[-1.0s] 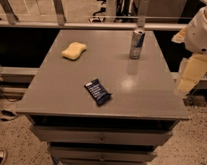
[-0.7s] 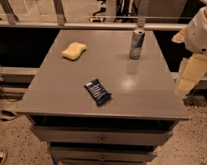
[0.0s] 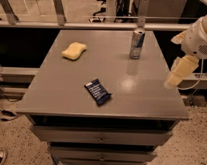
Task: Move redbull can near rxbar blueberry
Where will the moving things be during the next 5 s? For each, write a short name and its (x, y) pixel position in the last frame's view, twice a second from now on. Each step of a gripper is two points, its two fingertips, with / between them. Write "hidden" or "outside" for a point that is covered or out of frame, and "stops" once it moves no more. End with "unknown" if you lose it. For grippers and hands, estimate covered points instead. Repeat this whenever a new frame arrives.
silver and blue Red Bull can: (137, 44) (137, 44) (137, 44) (137, 44) (137, 44) (137, 43) (137, 43) (134, 42) (133, 39) (122, 36) (106, 31)
robot gripper: (167, 85)/(172, 41) (156, 77)/(168, 39) (146, 66)/(162, 34) (138, 57)/(157, 31) (134, 52)/(153, 30) (132, 47)/(148, 31) (133, 42)/(142, 34) (130, 40)/(139, 33) (129, 38)/(137, 31) (117, 35)/(126, 28) (102, 30)/(110, 24)

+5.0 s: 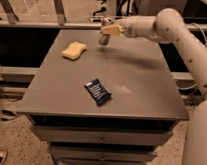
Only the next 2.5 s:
silver and blue Red Bull can: (106, 31) (96, 32) (93, 35) stops
robot gripper: (102, 30)/(110, 24) (92, 31)/(99, 24) (89, 34)/(96, 27) (88, 36)/(95, 28) (87, 39)/(95, 27) (86, 43)/(95, 26)

